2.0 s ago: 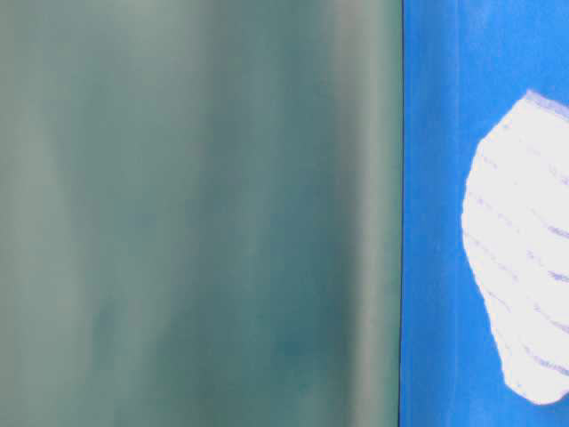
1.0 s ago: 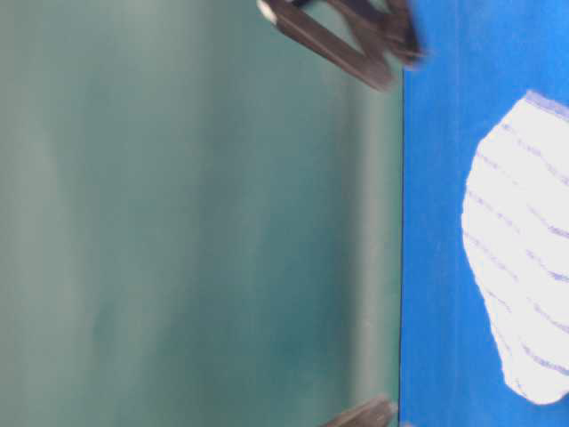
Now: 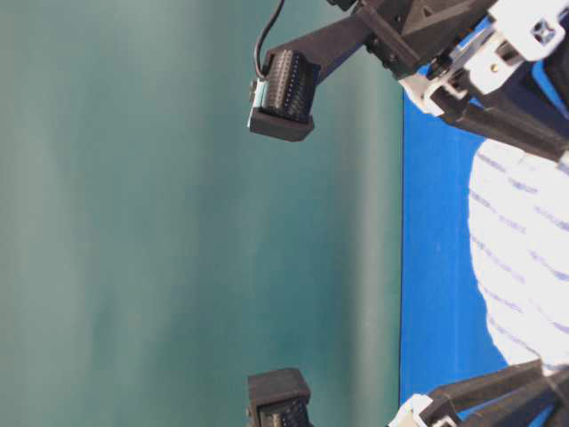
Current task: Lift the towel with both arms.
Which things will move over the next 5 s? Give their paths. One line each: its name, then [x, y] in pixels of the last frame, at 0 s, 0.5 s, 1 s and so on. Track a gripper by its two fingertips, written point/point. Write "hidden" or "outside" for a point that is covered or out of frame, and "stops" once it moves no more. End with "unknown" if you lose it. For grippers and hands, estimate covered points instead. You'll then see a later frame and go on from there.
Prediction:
white towel with blue stripes: [531, 246] [511, 245] [298, 232] [118, 228] [98, 230] [302, 255] [514, 289] [514, 289] [514, 289] [514, 291] [514, 285]
left gripper: [542, 366]/[567, 372] [490, 357]/[496, 360] [308, 351]/[312, 356] outside outside outside [203, 307]/[222, 316] [398, 308]/[429, 322] [534, 329]/[567, 350] [548, 338]/[567, 351] [538, 353]/[547, 358]
right gripper: [565, 158]/[567, 149] [512, 156]/[520, 151] [333, 148]/[340, 143] outside outside outside [210, 139]/[219, 133] [430, 163]/[438, 156] [567, 180]/[567, 172] [567, 192]/[567, 188] [533, 203]/[539, 197]

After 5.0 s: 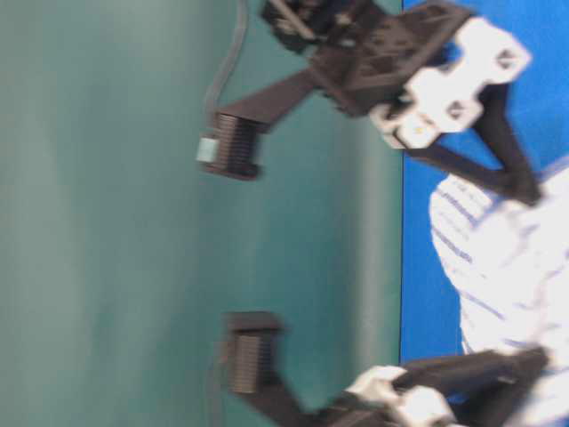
white towel with blue stripes: [514, 285] [373, 288] [212, 285] [89, 273] [78, 274] [430, 257] [513, 254] [513, 254] [513, 253] [512, 250] [510, 246]
left gripper: [538, 353]/[547, 358] [277, 322]/[283, 326] [113, 304]/[117, 308] outside outside outside [154, 301]/[169, 309] [343, 342]/[377, 363] [484, 355]/[529, 374] [521, 349]/[548, 355] [540, 349]/[550, 352]
right gripper: [533, 203]/[539, 197] [275, 197]/[280, 192] [101, 176]/[108, 172] outside outside outside [131, 120]/[143, 114] [356, 134]/[364, 127] [504, 157]/[512, 149] [540, 167]/[547, 162] [556, 162]/[562, 158]

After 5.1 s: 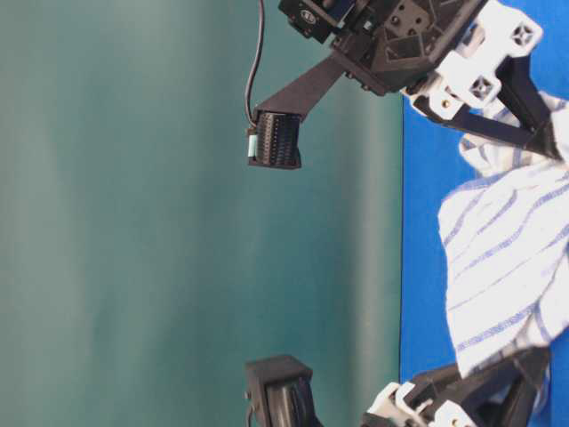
white towel with blue stripes: [509, 245] [420, 276] [220, 271] [266, 261] [315, 251] [363, 240] [520, 270] [525, 271] stops
left gripper: [541, 350]/[549, 353] [396, 385]/[404, 388] [162, 398]/[172, 400] outside outside outside [71, 361]/[81, 366] [221, 387]/[231, 399] outside outside outside
right gripper: [557, 159]/[562, 156] [353, 142]/[359, 137] [121, 102]/[128, 96] outside outside outside [38, 85]/[48, 79] [257, 104]/[273, 97] [448, 148]/[471, 135] [561, 171]/[567, 151] [567, 176]/[567, 162]

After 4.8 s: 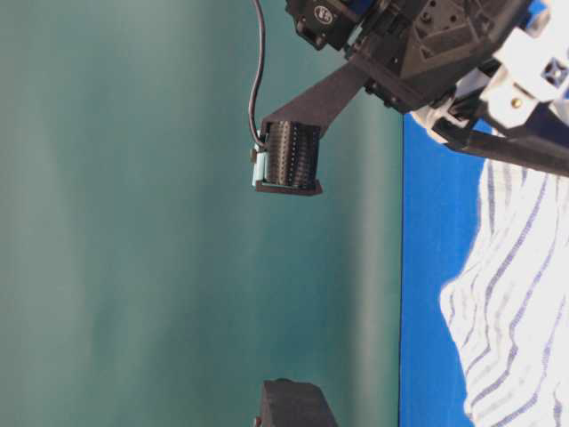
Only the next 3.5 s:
white towel with blue stripes: [525, 271] [528, 276] [465, 276] [308, 289] [151, 302] [180, 285] [329, 248] [479, 212]
right gripper: [567, 176]/[567, 160] [567, 175]/[567, 166] [399, 171]/[406, 165] outside outside outside outside [8, 90]/[17, 84]

